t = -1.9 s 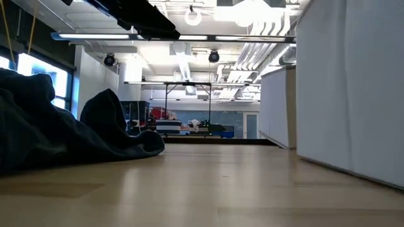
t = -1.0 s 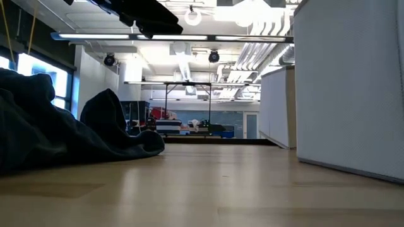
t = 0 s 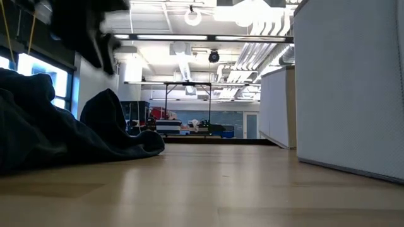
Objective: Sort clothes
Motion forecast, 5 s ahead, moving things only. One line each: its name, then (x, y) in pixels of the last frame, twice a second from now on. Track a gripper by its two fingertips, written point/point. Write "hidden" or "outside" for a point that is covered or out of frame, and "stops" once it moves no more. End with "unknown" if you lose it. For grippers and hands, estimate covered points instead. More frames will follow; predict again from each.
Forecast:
navy garment with white label: (98, 123) (112, 118) (128, 110) (151, 91) (187, 59) (232, 14) hidden hidden hidden hidden hidden
gray Puma underwear: (49, 131) (49, 131) (50, 130) (53, 127) (56, 125) stops
robot's left gripper: (113, 75)/(103, 69) (105, 153)/(99, 154) (147, 84)/(147, 84) outside outside (116, 44)/(114, 42) (115, 51)/(113, 50) (124, 42)/(122, 40) (124, 42)/(122, 40) (118, 48)/(115, 46) (91, 103)/(83, 99)
robot's right gripper: outside outside outside (165, 19)/(168, 29) (175, 23)/(176, 24) outside outside outside outside outside outside

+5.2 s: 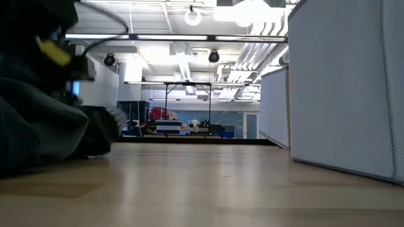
gray Puma underwear: (58, 125) (88, 125) (151, 86) (204, 54) (242, 32) (280, 9) hidden hidden hidden hidden hidden
robot's left gripper: (72, 144)/(61, 145) (125, 119)/(124, 119) outside outside outside (146, 38)/(147, 35) (148, 35)/(149, 33) (148, 35)/(149, 32) (150, 29)/(152, 27) (151, 29)/(152, 26) (155, 50)/(155, 48)
robot's right gripper: outside outside (229, 6)/(233, 11) (176, 11)/(184, 21) (209, 1)/(209, 1) outside outside outside outside outside outside

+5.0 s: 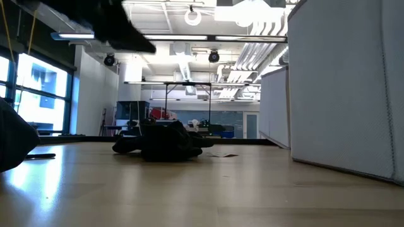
small black garment: (163, 142) (172, 112) (181, 83) (181, 52) (169, 21) (181, 14) (221, 39) hidden hidden hidden hidden
robot's left gripper: (155, 50)/(155, 48) (172, 134)/(172, 136) (180, 145)/(180, 145) outside outside outside outside outside outside outside outside
robot's right gripper: outside outside outside/(313, 10) outside outside outside outside outside outside outside outside

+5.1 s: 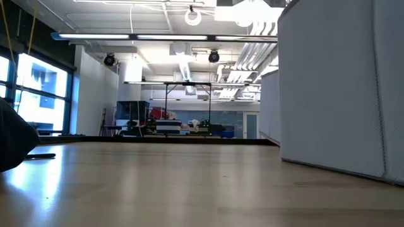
large dark gray garment: (9, 137) (9, 137) (6, 137) (31, 131) (102, 118) (152, 106) (171, 95) (190, 83) (242, 32) hidden (376, 6)
robot's left gripper: outside (75, 4)/outside outside outside outside outside outside outside outside outside outside
robot's right gripper: (403, 27)/(394, 41) outside outside outside/(296, 2) outside outside outside outside outside outside outside

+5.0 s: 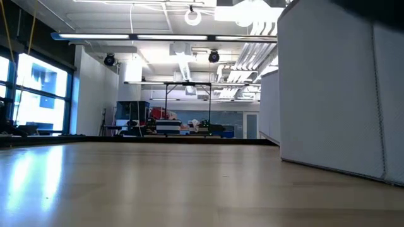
robot's right gripper: outside outside outside outside outside outside outside outside (329, 10)/(329, 15) (317, 73)/(315, 70) (320, 75)/(320, 75)

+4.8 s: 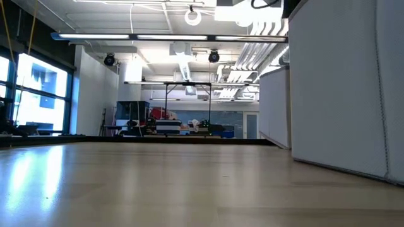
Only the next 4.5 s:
white and beige fabric bin: (297, 107) (295, 106) (293, 105) (291, 95) (285, 83) (286, 88) (287, 93) (287, 98) (286, 103) (285, 105)
robot's left gripper: outside outside outside outside outside outside (154, 10)/(150, 7) (171, 48)/(169, 44) (171, 52)/(168, 47) (170, 52)/(168, 47)
robot's right gripper: (323, 84)/(323, 84) (313, 72)/(313, 72) (312, 89)/(311, 88) (312, 60)/(312, 59) (296, 39)/(296, 39) (285, 27)/(285, 27) (298, 56)/(298, 56) (311, 81)/(307, 78) (318, 65)/(311, 61) (308, 2)/(304, 10)

